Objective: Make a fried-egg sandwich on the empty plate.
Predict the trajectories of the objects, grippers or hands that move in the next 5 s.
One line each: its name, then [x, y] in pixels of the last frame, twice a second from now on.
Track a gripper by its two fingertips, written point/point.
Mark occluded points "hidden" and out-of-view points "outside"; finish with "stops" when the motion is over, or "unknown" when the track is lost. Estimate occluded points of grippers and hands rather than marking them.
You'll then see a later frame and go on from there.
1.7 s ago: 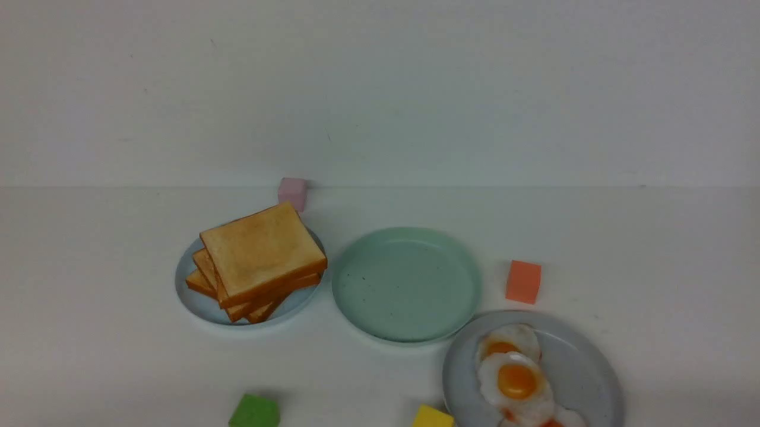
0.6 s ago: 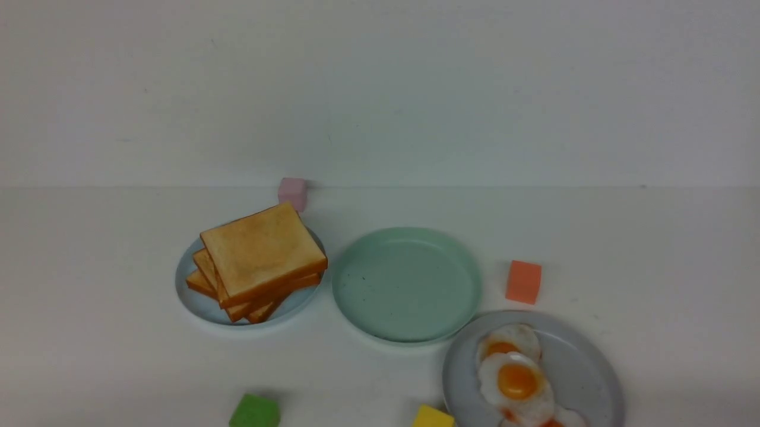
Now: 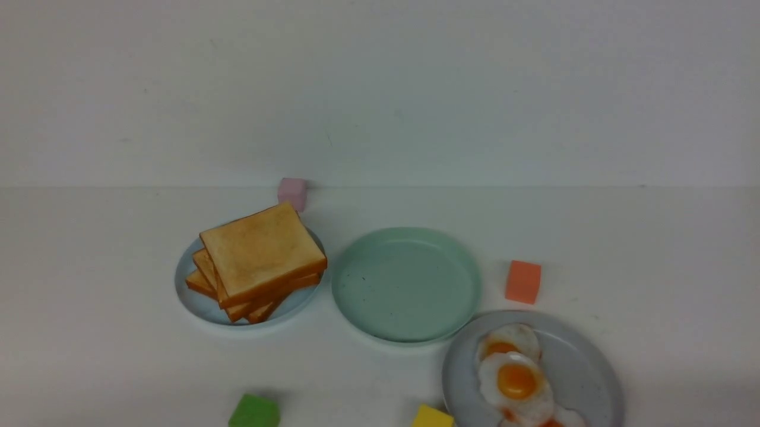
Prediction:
slice of toast: [262, 253] [262, 253] [262, 253] [262, 253] [262, 253] [262, 253] [262, 253] [262, 253] [262, 253] [263, 249] [273, 228]
robot's left gripper: outside outside/[20, 418] outside outside [152, 291]/[176, 272] [210, 269]/[236, 252] [182, 271]/[211, 253] [210, 263]/[235, 245] [217, 274]/[239, 256] [224, 268]/[231, 262] [217, 220]/[223, 216]
robot's right gripper: outside outside outside outside [755, 306]/outside [715, 379]/[739, 375] [677, 402]/[698, 391] [675, 399]/[697, 388] stops

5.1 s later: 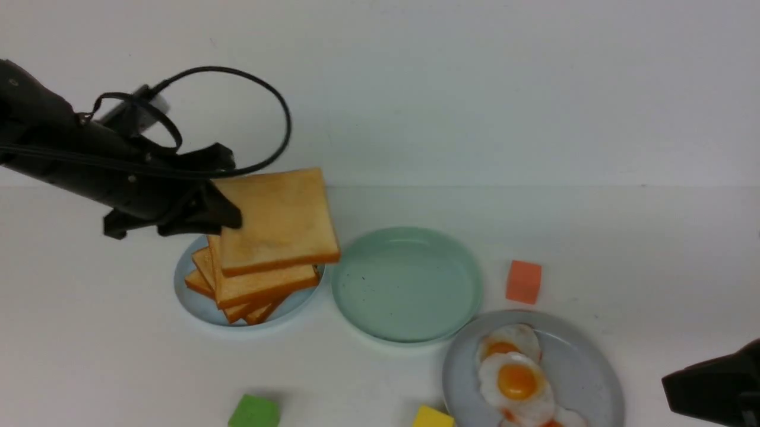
slice of toast: [275, 222] [383, 255] [406, 273] [406, 285] stops
robot's left gripper: [235, 226]/[241, 222] [360, 249]/[366, 247] [370, 272]/[375, 270] [354, 270]/[384, 257] [322, 171]/[349, 171] [351, 335]/[352, 336] [330, 336]/[332, 337] [354, 347]/[357, 350] [331, 379]/[335, 382] [343, 368]/[348, 372] [342, 366]/[348, 371]
robot's right gripper: [671, 394]/[692, 384] [668, 370]/[690, 360] [672, 371]/[694, 361] [662, 389]/[685, 381] [623, 387]/[650, 386] [590, 363]/[619, 364] [574, 335]/[594, 337] [570, 325]/[591, 327] [562, 312]/[581, 313] [557, 306]/[575, 307] [559, 306]/[573, 307]

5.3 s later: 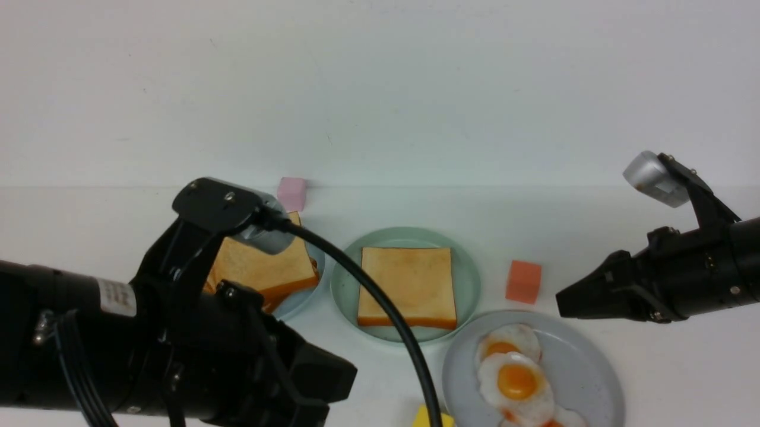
fried egg: [517, 387] [517, 387] [517, 387] [517, 387] [517, 387] [517, 387] [517, 387] [516, 387] [513, 388] [509, 389] [519, 344]
robot's left gripper: [341, 376]/[348, 381] [341, 377]/[348, 382] [340, 377]/[348, 383] [340, 376]/[349, 383] [339, 376]/[350, 384] [339, 376]/[350, 384] [338, 377]/[350, 385] [337, 383]/[350, 393] [336, 391]/[349, 401] [335, 390]/[350, 402] [333, 386]/[348, 398]
robot's right gripper: [559, 306]/[573, 307] [558, 306]/[573, 307] [558, 306]/[573, 307] [558, 306]/[573, 307] [558, 305]/[573, 307] [553, 314]/[567, 316] [545, 339]/[559, 338] [534, 365]/[558, 361] [537, 376]/[559, 372] [523, 385]/[536, 385] [545, 339]/[549, 340]

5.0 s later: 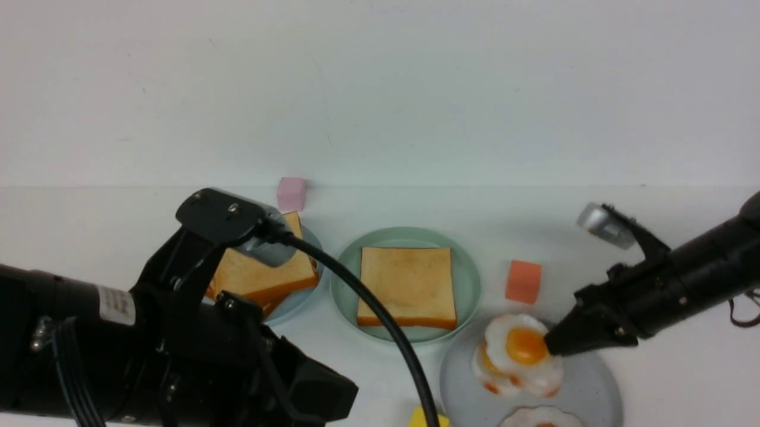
slice of toast: [260, 260] [260, 260] [260, 260] [260, 260] [260, 260] [262, 258] [265, 257] [314, 243] [387, 251] [415, 270] [413, 274]
fried egg: [524, 353] [480, 306] [449, 292] [417, 278] [408, 274] [408, 274] [408, 274] [408, 274] hidden hidden hidden
robot's left gripper: [334, 388]/[349, 400] [289, 357]/[304, 368] [218, 320]/[243, 321] [191, 272]/[220, 255] [199, 268]/[227, 255] [213, 265]/[236, 254] [220, 269]/[237, 261] [231, 244]/[234, 243] [369, 254]/[372, 253] [378, 263]/[381, 262] [365, 268]/[384, 262]
robot's right gripper: [548, 345]/[552, 345] [433, 249]/[438, 249] [422, 260]/[435, 261] [471, 215]/[502, 207] [497, 232]/[531, 214] [496, 235]/[528, 218] [500, 248]/[532, 231] [519, 257]/[551, 237] [589, 295]/[625, 272] [608, 366]/[644, 341] [609, 363]/[644, 338]

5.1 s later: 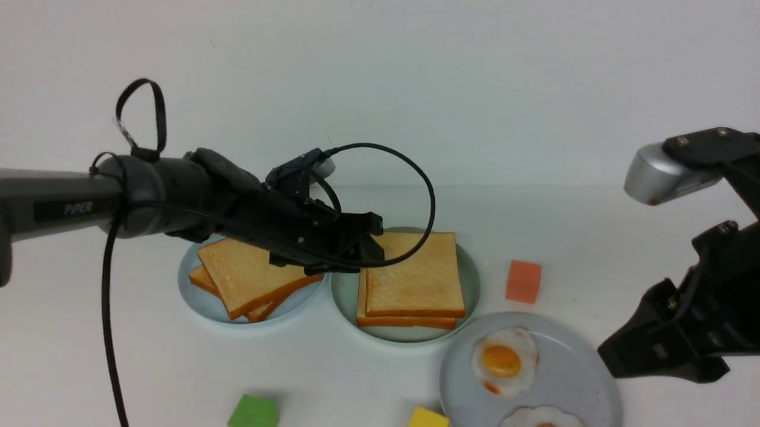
robot's left gripper: [362, 264]/[385, 257] [315, 234]/[332, 233] [228, 310]/[228, 310] outside outside [59, 345]/[60, 345] outside stops
robot's right gripper: [610, 360]/[642, 337] [642, 318]/[642, 318] [692, 303]/[692, 303] [709, 299]/[709, 299] [701, 313]/[703, 313] [701, 313]/[704, 313] [700, 313]/[704, 313] [699, 314]/[705, 312] [698, 314]/[706, 312] outside outside

